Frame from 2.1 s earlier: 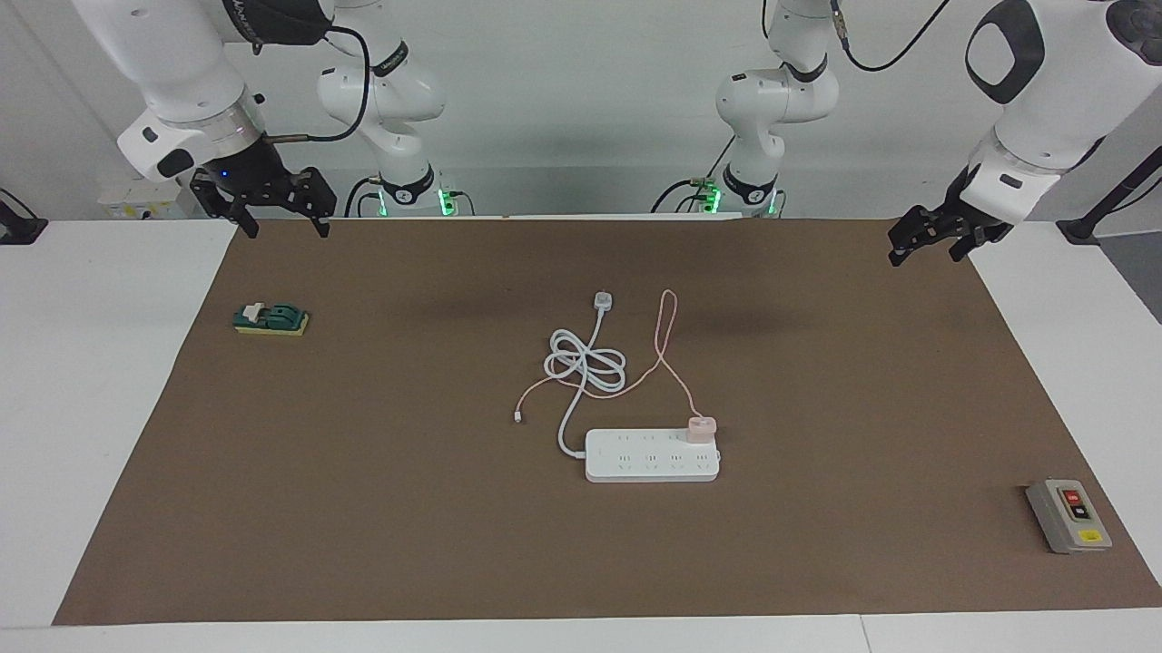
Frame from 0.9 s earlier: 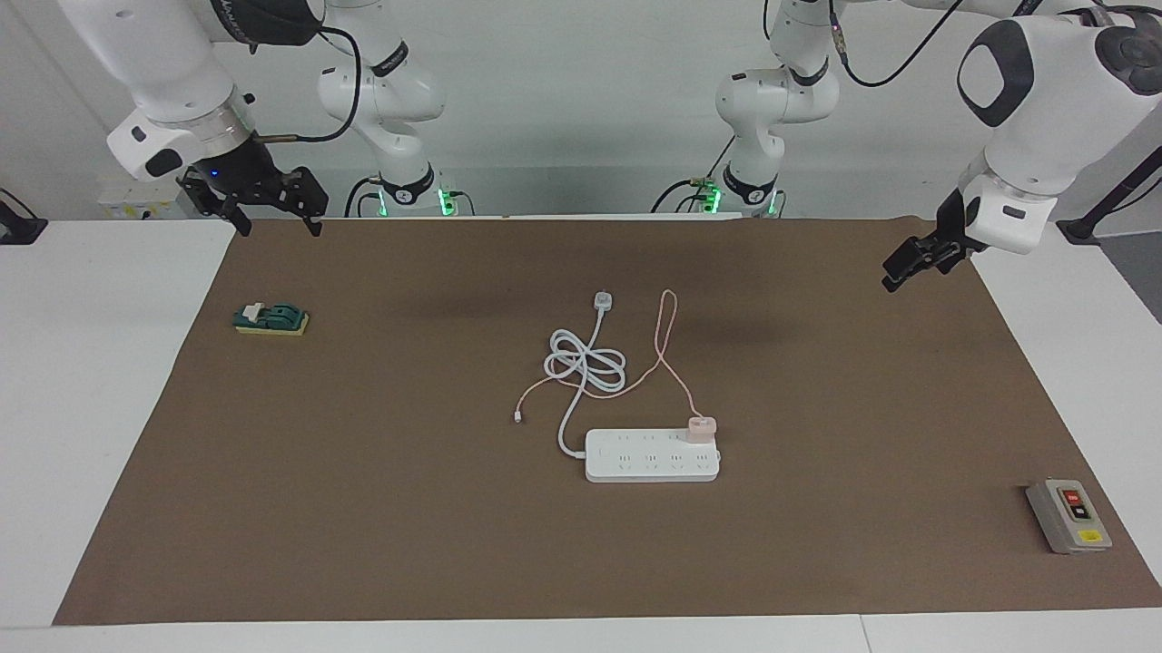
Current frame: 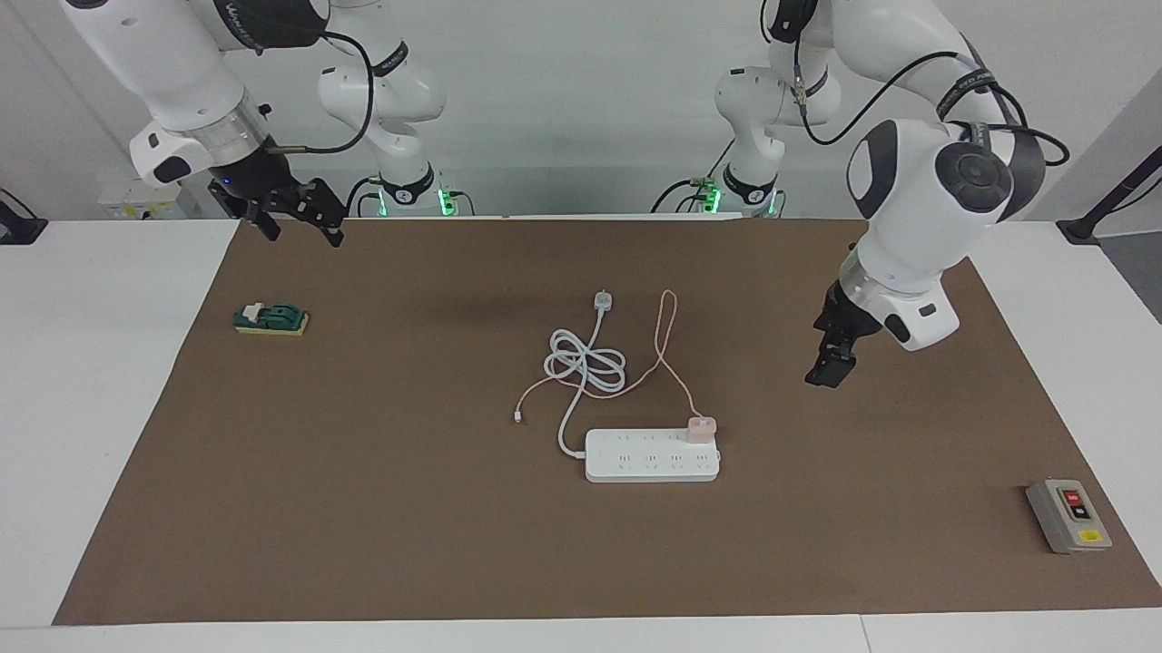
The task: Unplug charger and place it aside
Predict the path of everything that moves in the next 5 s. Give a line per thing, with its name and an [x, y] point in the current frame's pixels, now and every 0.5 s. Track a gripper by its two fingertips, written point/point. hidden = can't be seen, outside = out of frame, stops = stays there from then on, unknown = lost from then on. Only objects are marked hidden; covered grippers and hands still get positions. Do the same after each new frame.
robot's left gripper: [817, 378]/[823, 329] [817, 402]/[800, 349] [786, 433]/[763, 382] [751, 452]/[730, 401] [733, 454]/[714, 403] [720, 450]/[703, 400] [715, 447]/[700, 397] [710, 445]/[696, 396] stops
robot's right gripper: [271, 234]/[330, 238] [408, 280]/[448, 304] [511, 323]/[529, 364] [574, 380]/[579, 430] [591, 416]/[597, 467] [610, 430]/[617, 481] [612, 429]/[620, 480] [617, 427]/[625, 477] stops

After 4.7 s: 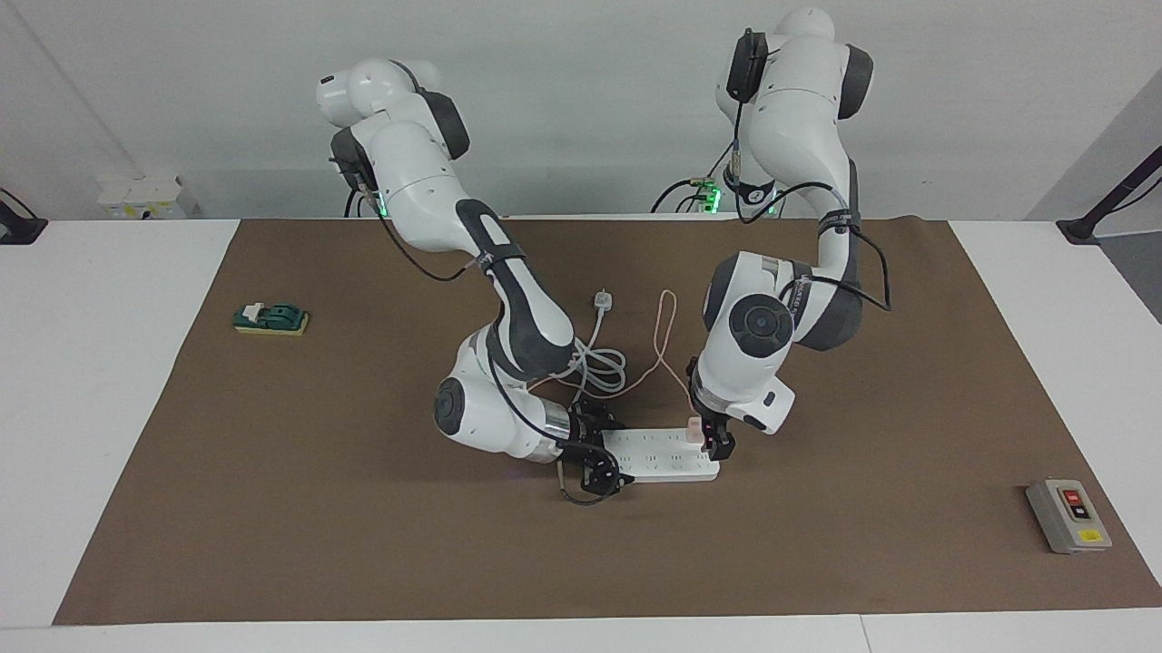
pink charger: [701, 428] [701, 428] [701, 428] [701, 428] [701, 428] [701, 428] [704, 421] [714, 402] [749, 378] [814, 356] [855, 348]
robot's left gripper: [708, 450]/[693, 400] [707, 446]/[692, 398] [709, 441]/[695, 394] [708, 442]/[695, 398] [706, 439]/[702, 421] [706, 438]/[702, 423] [709, 429]/[706, 413] [712, 420]/[711, 404] [747, 383]/[758, 371] [813, 351]/[828, 345] [863, 355]/[877, 351]
robot's right gripper: [622, 432]/[630, 478] [622, 432]/[630, 478] [622, 432]/[630, 478] [622, 432]/[630, 478] [622, 432]/[631, 478] [622, 432]/[630, 478] [622, 432]/[630, 478] [622, 432]/[630, 478] [624, 432]/[634, 480] [618, 429]/[627, 478] [568, 415]/[576, 469]

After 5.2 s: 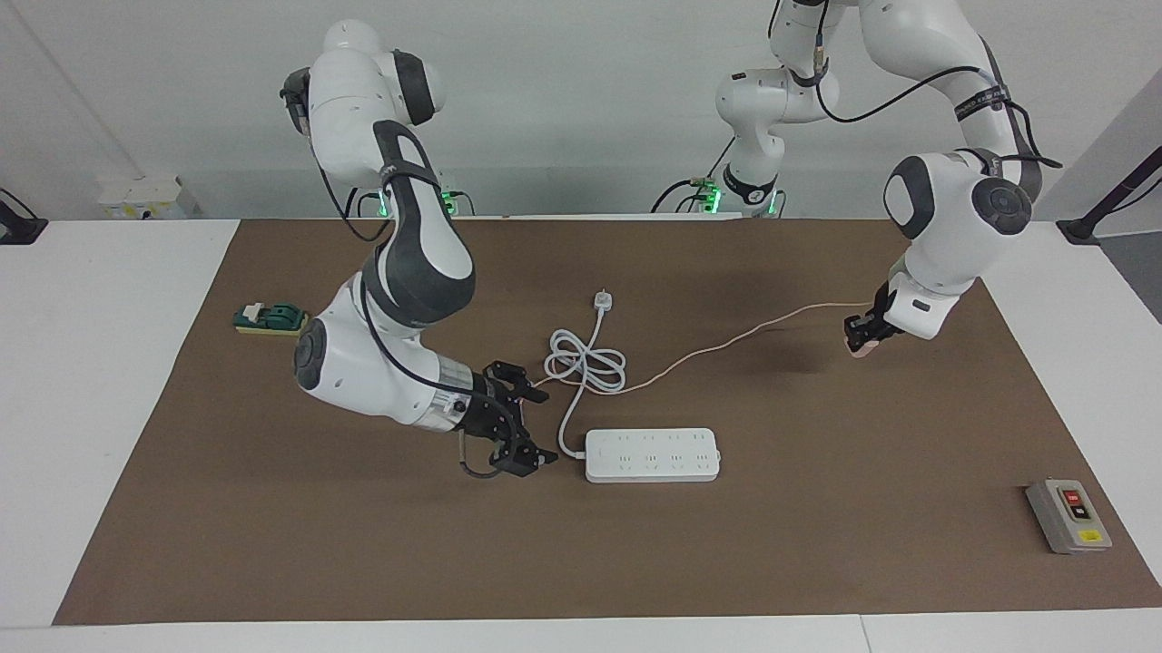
robot's left gripper: [855, 347]/[870, 344] [834, 354]/[848, 352] [838, 361]/[851, 360] [848, 352]/[886, 350] [880, 339]/[923, 338] [922, 315]/[968, 305] [927, 269]/[975, 254] [909, 255]/[958, 242] [879, 269]/[932, 260] [865, 266]/[920, 260] [870, 266]/[925, 259]
robot's right gripper: [551, 404]/[559, 459] [485, 372]/[498, 423] [393, 339]/[427, 375] [292, 318]/[350, 329] [234, 265]/[305, 263] [234, 210]/[302, 208] [226, 211]/[294, 211] [228, 216]/[296, 217] stops

